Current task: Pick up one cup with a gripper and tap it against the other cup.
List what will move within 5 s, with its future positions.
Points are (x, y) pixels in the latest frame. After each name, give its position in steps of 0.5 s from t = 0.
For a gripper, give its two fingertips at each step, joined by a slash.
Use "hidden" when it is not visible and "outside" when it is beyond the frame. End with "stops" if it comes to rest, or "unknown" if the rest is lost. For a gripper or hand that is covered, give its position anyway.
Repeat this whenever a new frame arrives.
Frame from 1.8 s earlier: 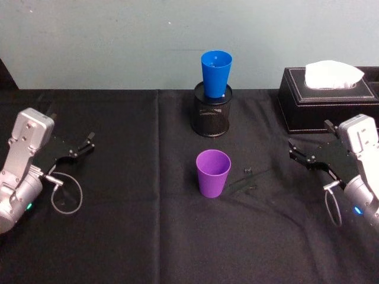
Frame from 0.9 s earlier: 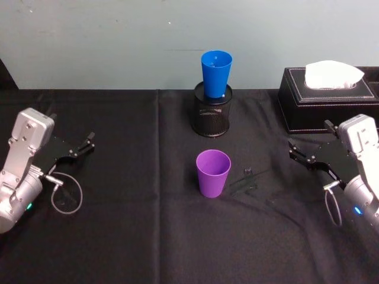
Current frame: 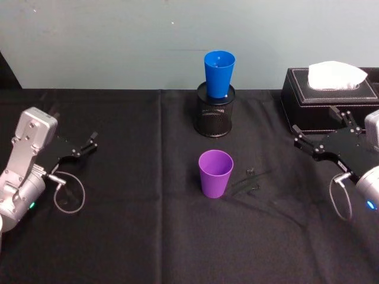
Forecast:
purple cup: (214, 173) (214, 173) (214, 173) (214, 173) (214, 173) (214, 173) (214, 172) (213, 172) (215, 160) (217, 145) (219, 133)
robot's right gripper: (290, 137)/(325, 118) (253, 175)/(280, 150) (232, 194)/(256, 168) (217, 194)/(240, 168) (208, 191)/(231, 165) (201, 188)/(222, 163) (196, 185)/(218, 161) (196, 184)/(216, 162) (198, 182)/(214, 163) (202, 160)/(219, 141) (202, 142)/(219, 122)

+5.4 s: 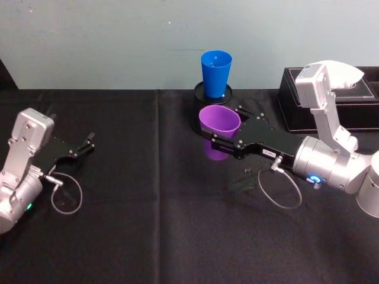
purple cup: (219, 131) (221, 132) (221, 132) (221, 132) (221, 132) (221, 132) (221, 132) (219, 129) (216, 127) (217, 113) (218, 100)
robot's right gripper: (202, 141)/(219, 121) (202, 141)/(219, 121) (202, 141)/(218, 121) (202, 142)/(218, 121) (202, 142)/(218, 121) (202, 142)/(218, 121) (202, 142)/(218, 121) (202, 142)/(218, 121) (197, 137)/(214, 118) (201, 110)/(220, 94) (202, 103)/(221, 89)

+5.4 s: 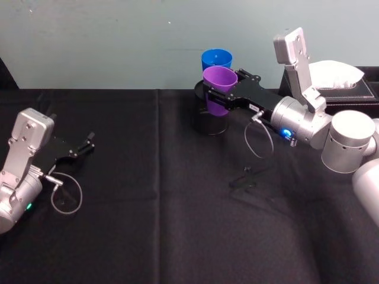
purple cup: (219, 89) (218, 86) (217, 82) (218, 80) (218, 78) (219, 77) stops
robot's right gripper: (203, 96)/(221, 82) (202, 91)/(220, 78) (201, 87)/(220, 75) (202, 84)/(220, 72) stops

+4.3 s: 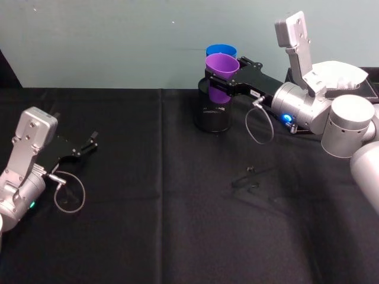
purple cup: (221, 78) (221, 78) (221, 78) (220, 78) (219, 77) (219, 77) (219, 77) (219, 77) (219, 77) (217, 89) (215, 110)
robot's right gripper: (201, 82)/(220, 70) (201, 82)/(220, 70) (201, 82)/(220, 70) (201, 82)/(220, 70) (201, 82)/(220, 70) (201, 82)/(220, 70) (201, 82)/(220, 70) (201, 82)/(220, 70) (201, 82)/(220, 70) (196, 86)/(214, 73) (189, 107)/(208, 91)

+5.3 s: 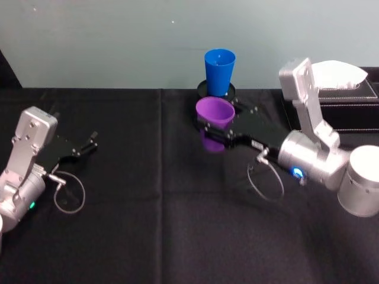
purple cup: (214, 123) (222, 143) (223, 156) (224, 163) (225, 168) (226, 170) stops
robot's right gripper: (193, 127)/(212, 110) (202, 149)/(221, 132) (204, 163)/(223, 146) (205, 170)/(224, 154) (206, 175)/(224, 159) (207, 177)/(225, 161) (204, 180)/(229, 158) (204, 180)/(229, 158) (205, 161)/(232, 139) (233, 132)/(267, 115) (260, 135)/(296, 125)

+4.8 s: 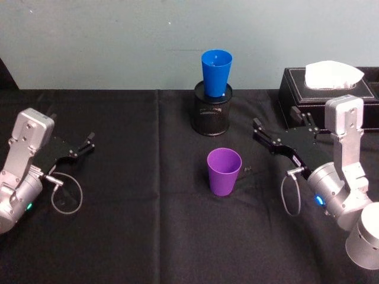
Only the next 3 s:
robot's right gripper: (251, 131)/(287, 119) (265, 138)/(301, 129) stops

